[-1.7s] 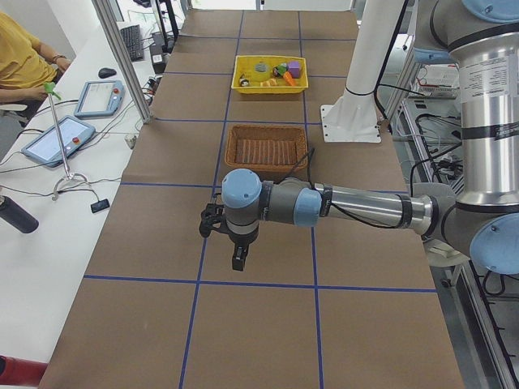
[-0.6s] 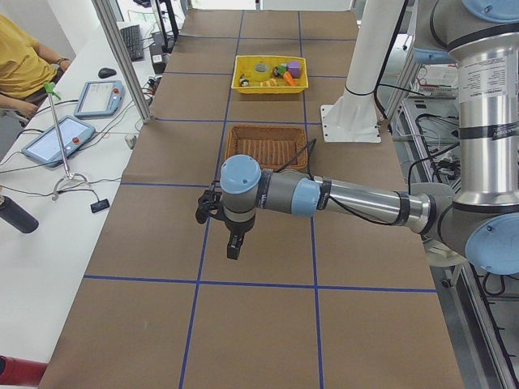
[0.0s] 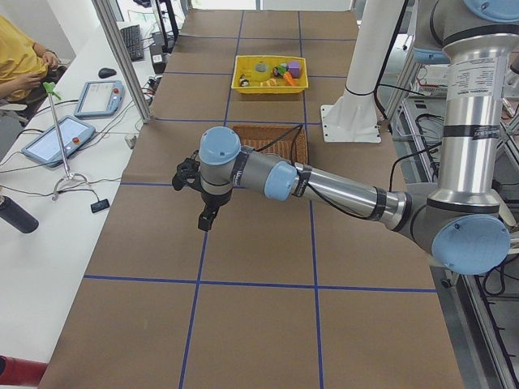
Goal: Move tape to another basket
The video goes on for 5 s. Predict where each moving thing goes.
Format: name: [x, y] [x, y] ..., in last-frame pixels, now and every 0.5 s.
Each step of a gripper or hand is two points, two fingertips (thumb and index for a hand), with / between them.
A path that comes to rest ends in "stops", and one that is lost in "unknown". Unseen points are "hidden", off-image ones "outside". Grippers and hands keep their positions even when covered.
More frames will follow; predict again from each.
yellow tape roll: [260, 72] [260, 72] [260, 72] [260, 72] [260, 72] [258, 69] [254, 63] [245, 62] [234, 63] [230, 66] [235, 74]
human hand on the left: [41, 76]/[42, 82] [41, 79]/[43, 84] [41, 81]/[43, 86] [41, 84]/[44, 88] [42, 85]/[45, 89] [41, 91]/[42, 97] [37, 105]/[35, 112] [35, 109]/[33, 117] stops
human hand with wristwatch on the right: [49, 63]/[54, 69] [50, 64]/[54, 69] [50, 65]/[55, 70] [51, 66]/[56, 71] [54, 67]/[59, 72] [58, 67]/[64, 69] [65, 64]/[72, 62] [67, 64]/[73, 62] [65, 65]/[71, 65] stops
robot's left gripper: [208, 228]/[221, 203] [197, 212]/[213, 189] [198, 202]/[217, 183] [198, 202]/[217, 183] [197, 202]/[216, 184] [197, 203]/[216, 184] [197, 203]/[216, 185] [197, 193]/[215, 174] [203, 149]/[216, 129] [226, 108]/[236, 87] [245, 95]/[254, 75]
robot's right gripper: [245, 1]/outside [243, 17]/[235, 11] [247, 40]/[238, 35] [255, 61]/[246, 54] [260, 71]/[251, 64] [259, 73]/[255, 70] [251, 64]/[249, 62] [237, 53]/[235, 51] [227, 59]/[225, 57] [228, 68]/[227, 67] [236, 78]/[235, 77]

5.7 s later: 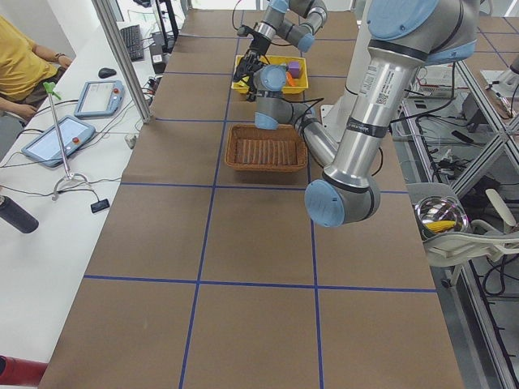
yellow tape roll: [242, 84] hidden hidden hidden hidden [246, 123] [245, 129] [247, 138] [249, 147] hidden hidden
human hand on the left: [35, 109]/[32, 118] [35, 109]/[32, 118] [35, 109]/[32, 118] [35, 109]/[32, 118] [35, 109]/[32, 118] [35, 109]/[32, 118] [35, 109]/[32, 118] [35, 109]/[32, 118] [35, 109]/[32, 118] [32, 90]/[33, 97] outside
human hand with wristwatch on the right: [65, 66]/[71, 67] [65, 66]/[71, 67] [65, 66]/[71, 67] [65, 66]/[71, 67] [65, 66]/[71, 67] [65, 66]/[71, 67] [65, 66]/[71, 67] [65, 66]/[71, 67] [65, 66]/[71, 67] [63, 63]/[71, 63] [38, 42]/[43, 38]
robot's left gripper: [248, 94]/[256, 75] [249, 90]/[253, 78] [248, 91]/[252, 80] [251, 96]/[251, 83] [249, 113]/[247, 101] [249, 122]/[246, 110] [247, 134]/[246, 123] [253, 143]/[253, 131] [251, 150]/[253, 130] [231, 152]/[236, 131] [206, 179]/[215, 159]
robot's right gripper: [243, 82]/[242, 81] [249, 83]/[245, 82] [256, 73]/[248, 72] [229, 51]/[226, 47] [215, 21]/[214, 16] [228, 3]/outside outside outside [244, 0]/outside [246, 1]/outside [249, 2]/outside

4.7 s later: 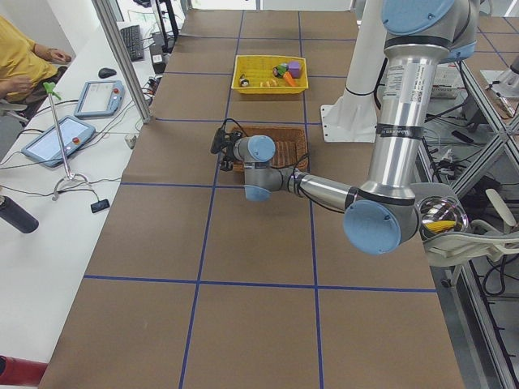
human hand on the left: [30, 79]/[33, 85] outside outside outside [8, 11]/[14, 7] [37, 67]/[41, 65] [55, 72]/[59, 73] [72, 69]/[76, 74] [79, 65]/[83, 70] [79, 59]/[84, 63] [79, 56]/[85, 60]
human hand with wristwatch on the right: [62, 62]/[71, 60] [19, 27]/[22, 21] [1, 13]/[1, 5] [3, 13]/[1, 6] [6, 15]/[2, 7] [43, 42]/[37, 48] [59, 52]/[55, 60] [71, 59]/[72, 67] [75, 63]/[76, 70] [73, 64]/[73, 70] [72, 64]/[70, 70]
robot's left gripper: [221, 161]/[227, 140] [198, 198]/[209, 177] [184, 249]/[199, 227] [201, 284]/[211, 255] [205, 289]/[214, 259] [204, 291]/[214, 262] [212, 300]/[223, 270] [214, 302]/[224, 272] [214, 303]/[224, 273] [216, 304]/[225, 274] [219, 306]/[228, 276]

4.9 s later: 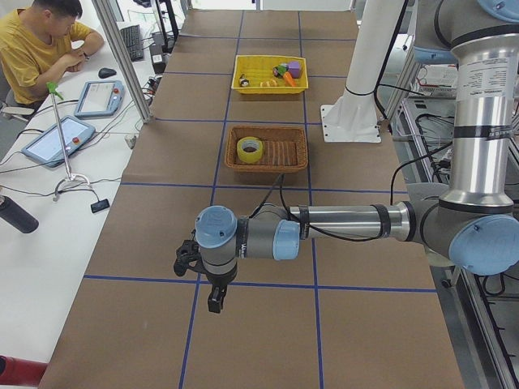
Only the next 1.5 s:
human hand on the left: [79, 54]/[85, 58] [78, 59]/[83, 63] [76, 65]/[81, 69] [75, 69]/[79, 73]

